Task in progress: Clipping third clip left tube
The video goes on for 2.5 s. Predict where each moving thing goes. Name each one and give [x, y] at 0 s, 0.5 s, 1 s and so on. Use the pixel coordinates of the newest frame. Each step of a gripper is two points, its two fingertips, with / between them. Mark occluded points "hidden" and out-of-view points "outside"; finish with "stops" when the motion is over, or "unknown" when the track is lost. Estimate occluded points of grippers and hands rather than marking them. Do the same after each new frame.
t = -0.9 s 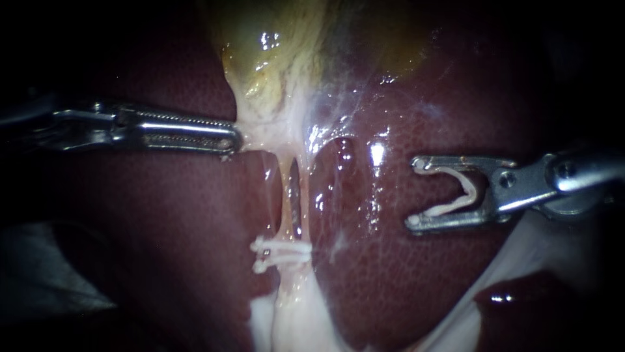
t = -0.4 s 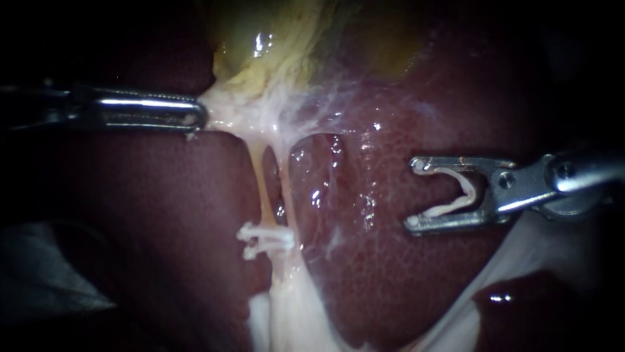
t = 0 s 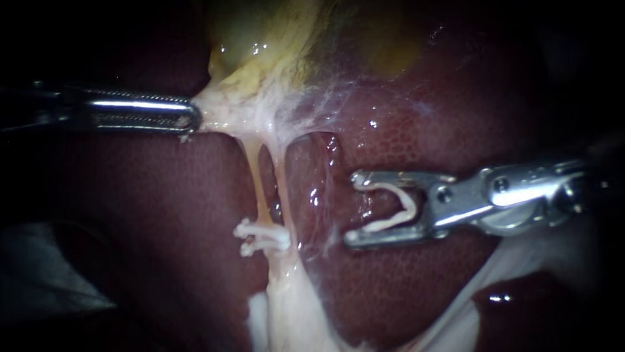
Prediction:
white surgical clip: [385, 207] [314, 212] [295, 198] [287, 193] [262, 196] [262, 191]
right gripper: [353, 179]/[345, 241] [283, 188]/[273, 245] [267, 173]/[253, 225] [260, 169]/[250, 219] [228, 174]/[224, 222] [226, 177]/[222, 212]

